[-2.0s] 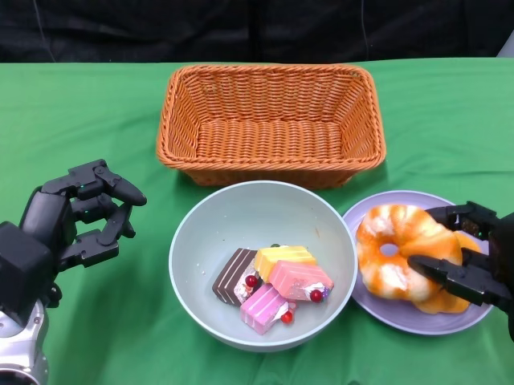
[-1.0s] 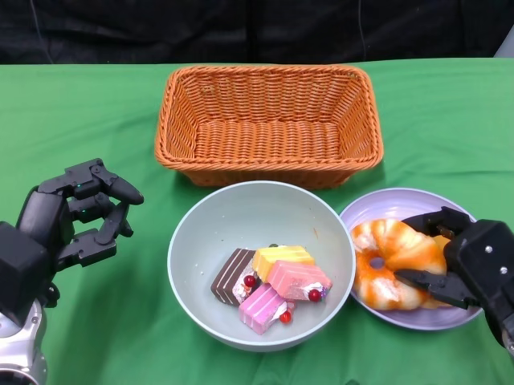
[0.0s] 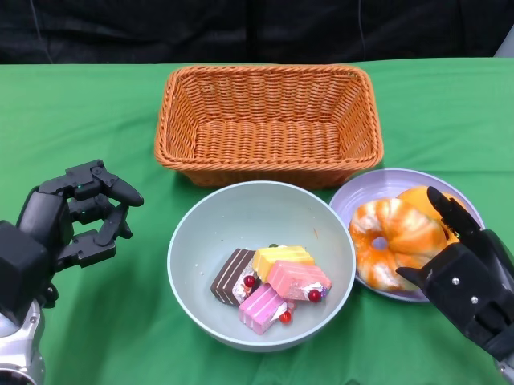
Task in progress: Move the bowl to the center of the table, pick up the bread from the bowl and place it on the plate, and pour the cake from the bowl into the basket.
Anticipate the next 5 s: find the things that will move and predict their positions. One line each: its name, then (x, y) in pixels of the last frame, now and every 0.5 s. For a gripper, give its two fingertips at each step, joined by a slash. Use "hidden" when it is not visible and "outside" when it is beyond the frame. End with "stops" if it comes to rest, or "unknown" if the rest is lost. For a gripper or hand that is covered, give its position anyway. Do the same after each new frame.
orange and white striped ring bread: (398, 244) (398, 243) (380, 231) (364, 227) (354, 225) stops
right gripper: (397, 270)/(428, 188) (406, 259)/(430, 188) (441, 250)/(434, 216) (439, 254)/(433, 234) (433, 259)/(426, 243) (415, 260)/(416, 221) (385, 255)/(406, 187) (361, 264)/(377, 198) (355, 265)/(370, 207) (357, 262)/(373, 201) (357, 261)/(367, 208)

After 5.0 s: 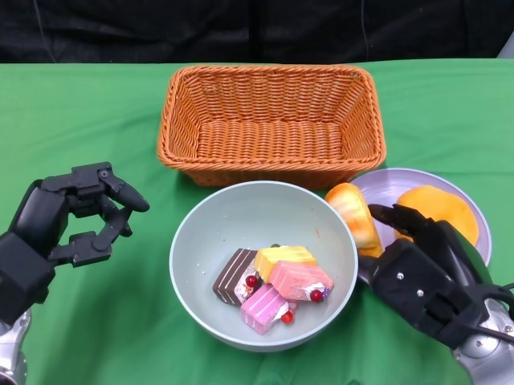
orange and white striped ring bread: (354, 225) (351, 229) (352, 229) (361, 220) (361, 218) (362, 219) (361, 223) (361, 222) (359, 217) (360, 213) (356, 212)
right gripper: (357, 261)/(367, 208) (362, 256)/(363, 217) (364, 251)/(365, 218) (376, 236)/(380, 214) (378, 230)/(382, 214) (384, 219)/(379, 206) (390, 211)/(379, 200) (395, 202)/(383, 191) (413, 188)/(401, 177) (430, 174)/(419, 160) (415, 175)/(403, 154)

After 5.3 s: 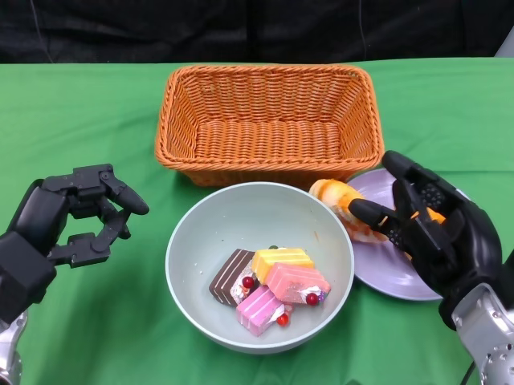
orange and white striped ring bread: (352, 213) (356, 207) (359, 203) (364, 200) (371, 194) (355, 211) stops
right gripper: (397, 181)/(385, 155) (363, 218)/(361, 183) (365, 221)/(371, 170) (372, 206)/(389, 156) (387, 174)/(416, 133) (389, 165)/(410, 124) (390, 173)/(397, 131) (381, 204)/(395, 147) (371, 239)/(391, 164) (365, 233)/(381, 168) (359, 230)/(372, 174)

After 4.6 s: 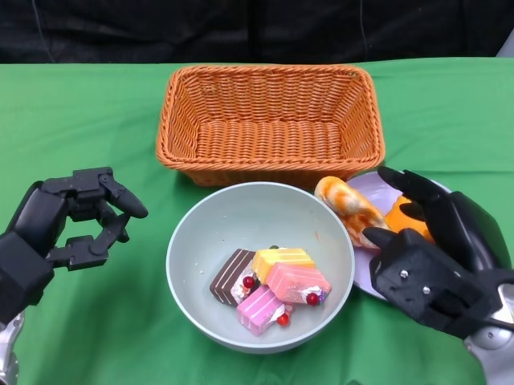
orange and white striped ring bread: (353, 213) (354, 213) (355, 214) (355, 212) (359, 200) (363, 187) (368, 180) (379, 191) (395, 211) (402, 224) (398, 232)
right gripper: (363, 232)/(378, 169) (358, 229)/(368, 176) (354, 224)/(355, 184) (357, 217)/(351, 182) (364, 202)/(366, 171) (372, 188)/(382, 159) (381, 179)/(397, 154) (394, 187)/(414, 165) (408, 205)/(427, 182) (414, 217)/(430, 192) (413, 223)/(433, 187)

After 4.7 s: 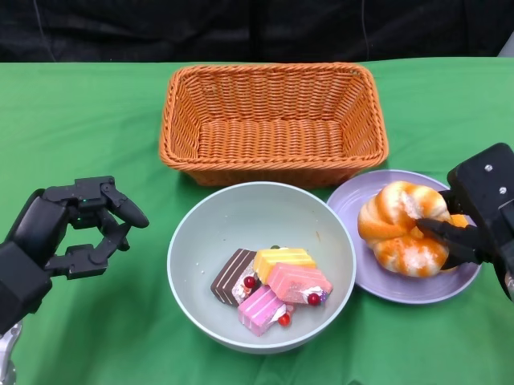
orange and white striped ring bread: (405, 229) (393, 234) (381, 239) (375, 220) (371, 214) stops
left gripper: (128, 223)/(148, 225) (128, 223)/(148, 225) (128, 224)/(148, 225) (128, 224)/(148, 226) (127, 222)/(148, 224) (127, 221)/(147, 223) (145, 254)/(165, 200) (167, 307)/(220, 237) (172, 313)/(224, 283) (168, 312)/(218, 295) (179, 325)/(224, 317)
right gripper: (416, 222)/(431, 196) (411, 224)/(433, 181) (407, 226)/(436, 167) (391, 223)/(429, 159) (388, 210)/(413, 153) (392, 213)/(386, 193) (407, 242)/(396, 232) (441, 237)/(431, 226) stops

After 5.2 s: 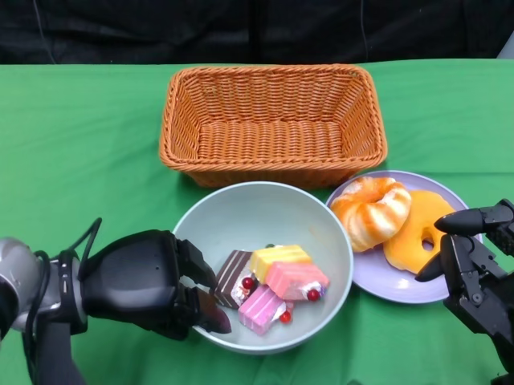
pale blue bowl: (260, 267) (259, 266) (259, 270) (251, 246) (259, 188) (279, 134) (295, 99) (310, 78) (324, 60) (322, 50) (310, 44)
brown striped cake slice: (235, 279) (234, 278) (227, 287) (221, 266) (234, 215) (256, 164) (271, 133) hidden hidden hidden hidden
yellow striped cake slice: (281, 261) (279, 259) (276, 273) (272, 248) (281, 187) (300, 135) (311, 100) hidden hidden hidden hidden
salmon pink cake slice: (297, 282) (296, 278) (295, 282) (288, 251) (302, 190) (324, 137) (333, 93) hidden hidden hidden hidden
magenta striped cake slice: (264, 309) (264, 307) (263, 310) (261, 282) (276, 227) (300, 173) hidden hidden hidden hidden hidden
left gripper: (187, 334)/(230, 329) (195, 334)/(228, 331) (190, 329)/(222, 302) (180, 314)/(200, 281) (202, 271)/(209, 238) (232, 222)/(238, 182) (260, 185)/(260, 134) (282, 148)/(272, 86) (303, 111)/(282, 38) (300, 77)/(279, 26) (281, 45)/(268, 38)
right gripper: (444, 237)/(434, 225) (445, 237)/(435, 225) (447, 238)/(437, 226) (449, 236)/(439, 225) (451, 235)/(441, 224) (443, 238)/(433, 227) (439, 239)/(429, 228) (438, 242)/(427, 232) (437, 245)/(425, 235) (436, 248)/(425, 238) (436, 250)/(425, 239)

